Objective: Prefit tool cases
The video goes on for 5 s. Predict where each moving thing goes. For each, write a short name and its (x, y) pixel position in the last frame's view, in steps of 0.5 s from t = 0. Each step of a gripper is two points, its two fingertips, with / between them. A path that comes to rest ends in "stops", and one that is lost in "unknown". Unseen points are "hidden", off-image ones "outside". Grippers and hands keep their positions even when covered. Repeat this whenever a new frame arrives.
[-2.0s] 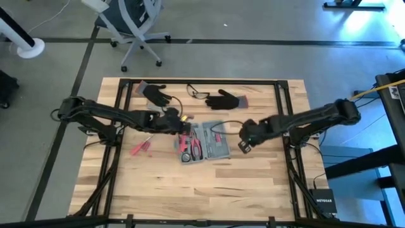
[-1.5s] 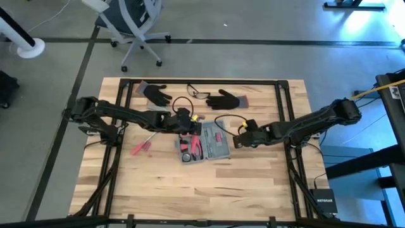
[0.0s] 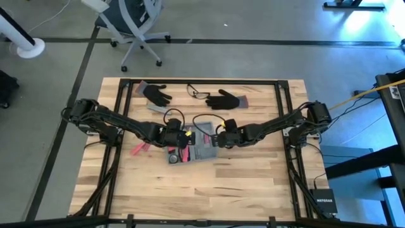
pink-handled hammer: (187, 146) (185, 146) (187, 149) (194, 147) (194, 144) (195, 143) (195, 143) (201, 145) (208, 148) stops
robot's left gripper: (188, 135)/(189, 135) (186, 136)/(187, 136) (188, 140)/(189, 140) (196, 140)/(196, 140) (195, 134)/(196, 134) (193, 135)/(195, 135) (187, 130)/(188, 131) (173, 144)/(173, 144) (182, 147)/(182, 147) stops
robot's right gripper: (221, 136)/(221, 136) (214, 141)/(214, 141) (214, 138)/(214, 138) (225, 125)/(225, 125) (225, 125)/(225, 125) (225, 125)/(225, 125) (223, 129)/(223, 129) (204, 139)/(204, 139) (204, 138)/(204, 138) (209, 147)/(209, 147) (208, 136)/(208, 136)

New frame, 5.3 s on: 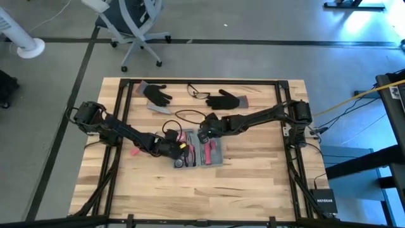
open gray tool case: (197, 148) (197, 148) (197, 148) (197, 148) (200, 148) (204, 148) (208, 150) (213, 152) stops
pink-handled hammer: (207, 148) (207, 148) (207, 148) (207, 148) (210, 149) (214, 150) (219, 152) (224, 155) stops
robot's left gripper: (184, 147)/(184, 147) (184, 145)/(184, 145) (184, 145)/(184, 145) (184, 145)/(184, 145) (184, 143)/(184, 143) (191, 146)/(191, 146) (201, 149)/(201, 149) stops
robot's right gripper: (207, 132)/(207, 132) (207, 126)/(207, 126) (206, 145)/(206, 145) (207, 127)/(207, 127) (209, 144)/(209, 144) (217, 131)/(217, 131) (231, 143)/(231, 143) (230, 145)/(230, 145) (230, 146)/(230, 146) (227, 139)/(227, 139) (226, 129)/(226, 129)

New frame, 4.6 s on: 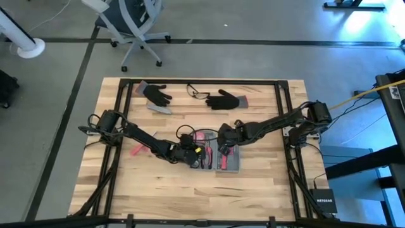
robot's left gripper: (201, 149)/(201, 149) (201, 149)/(201, 149) (201, 148)/(201, 148) (201, 148)/(201, 148) (201, 148)/(201, 148) (201, 147)/(201, 147) (203, 146)/(203, 146) (180, 137)/(183, 140) (152, 149)/(154, 155) (150, 148)/(155, 152) (144, 148)/(149, 151)
robot's right gripper: (227, 139)/(227, 139) (227, 133)/(227, 133) (226, 133)/(226, 133) (226, 142)/(226, 142) (225, 144)/(225, 144) (224, 146)/(224, 146) (227, 127)/(227, 127) (229, 123)/(229, 123) (218, 132)/(218, 132) (213, 134)/(213, 134) (213, 131)/(213, 131)

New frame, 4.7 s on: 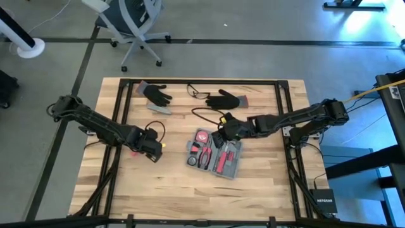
pink bit holder: hidden hidden hidden (130, 144) (136, 149) (141, 151) hidden hidden hidden hidden hidden
robot's left gripper: (148, 148)/(153, 152) (142, 149)/(147, 153) (146, 144)/(151, 148) (150, 150)/(156, 153) (168, 154)/(172, 157) (165, 150)/(168, 154) (155, 148)/(157, 150) (156, 150)/(156, 150) (167, 148)/(167, 148) (173, 144)/(173, 144) (172, 146)/(172, 146)

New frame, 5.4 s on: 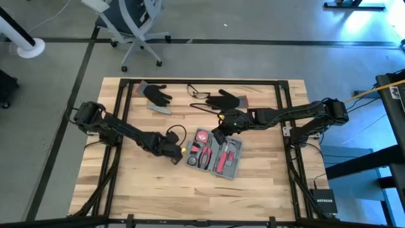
robot's left gripper: (174, 151)/(174, 151) (169, 169)/(169, 169) (161, 162)/(161, 162) (156, 159)/(156, 159) (160, 157)/(160, 157) (162, 159)/(162, 159) (162, 161)/(162, 161) (169, 163)/(169, 163) (160, 165)/(160, 165) (151, 168)/(151, 168) (129, 180)/(129, 180)
robot's right gripper: (213, 131)/(213, 131) (213, 132)/(213, 132) (210, 131)/(210, 131) (210, 129)/(210, 129) (209, 130)/(209, 130) (209, 130)/(209, 130) (209, 130)/(209, 130) (209, 128)/(209, 128) (205, 128)/(205, 128) (183, 150)/(181, 141) (174, 159)/(173, 147)

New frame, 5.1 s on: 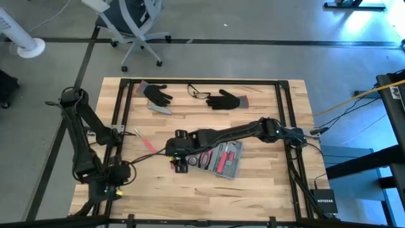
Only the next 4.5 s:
robot's right gripper: (173, 159)/(174, 147) (174, 167)/(172, 156) (175, 170)/(173, 159) (174, 169)/(172, 158) (173, 168)/(171, 157) (171, 166)/(169, 155) (173, 165)/(172, 154) (171, 165)/(171, 155) (171, 168)/(172, 157) (172, 167)/(174, 156)

